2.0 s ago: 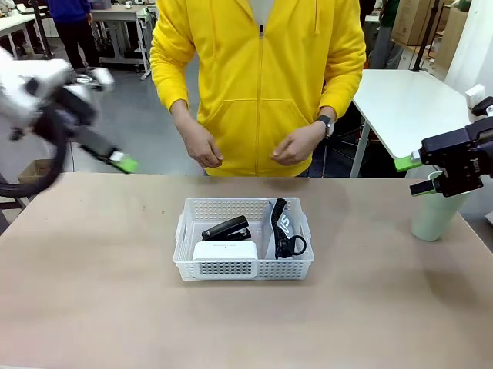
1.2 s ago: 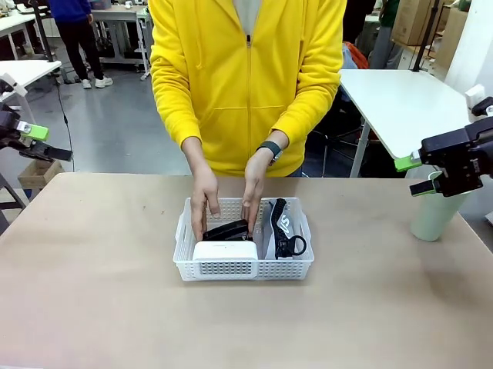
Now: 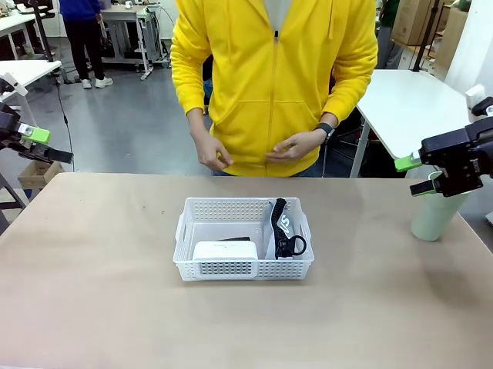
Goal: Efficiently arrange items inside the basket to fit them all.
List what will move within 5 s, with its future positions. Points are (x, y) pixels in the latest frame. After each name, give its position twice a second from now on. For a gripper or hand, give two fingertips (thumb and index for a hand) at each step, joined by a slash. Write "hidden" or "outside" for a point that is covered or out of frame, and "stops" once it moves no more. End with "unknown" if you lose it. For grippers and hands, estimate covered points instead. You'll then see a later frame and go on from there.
hand on the left: (231, 163)/(224, 168) (206, 180)/(199, 189) (190, 178)/(184, 188) (189, 178)/(183, 189) (195, 179)/(190, 190) (212, 180)/(207, 192) (216, 179)/(210, 190) (204, 179)/(198, 189) stops
hand on the right: (275, 149)/(266, 155) (298, 182)/(302, 191) (281, 179)/(285, 189) (281, 180)/(285, 191) (289, 181)/(293, 192) (309, 182)/(314, 193) (312, 183)/(316, 194) (298, 183)/(302, 194) (295, 182)/(299, 193) stops
robot's right gripper: (410, 192)/(396, 167) (463, 190)/(452, 175) outside outside outside outside/(485, 242) (468, 221)/(459, 246) (460, 228)/(451, 251) (455, 238)/(447, 259) (447, 231)/(438, 248) (438, 226)/(429, 241)

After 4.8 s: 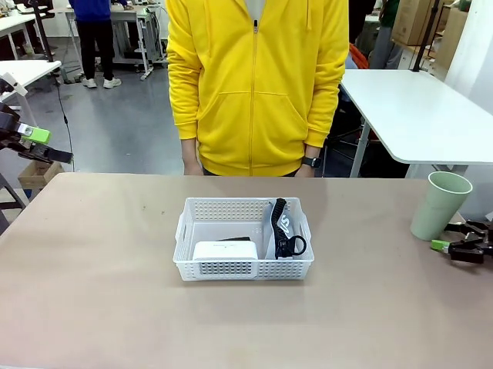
pale green cup: (441, 206) (441, 206) (439, 205) (438, 204) (438, 197) (442, 181) (446, 165) (379, 161) (311, 158) (241, 172) (234, 190)
robot's right gripper: (442, 227)/(433, 242) (429, 222)/(421, 236) (426, 204)/(416, 216) (428, 196)/(421, 206) (429, 195)/(421, 204) (435, 178)/(434, 180) (427, 162)/(428, 172) (429, 165)/(430, 176) (348, 135)/(350, 159) (240, 166)/(244, 197) (230, 187)/(233, 213)

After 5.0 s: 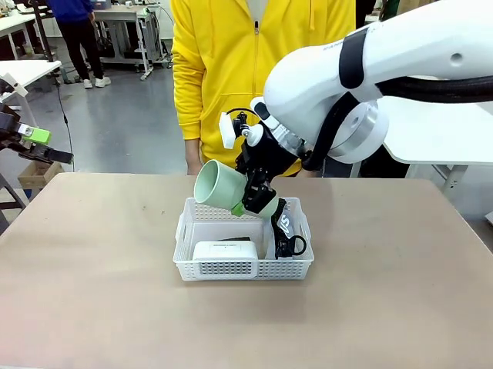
pale green cup: (234, 190) (230, 199) (221, 198) (227, 208) (230, 214) (229, 216) (228, 221) (227, 226) stops
robot's right gripper: (230, 187)/(233, 213) (225, 198)/(228, 222) (220, 197)/(214, 216) (229, 213)/(222, 232) (233, 212)/(227, 232) (232, 210)/(225, 233) (230, 210)/(224, 234) (235, 202)/(226, 224) (270, 180)/(260, 189) (342, 193)/(352, 186) (400, 204)/(428, 180)

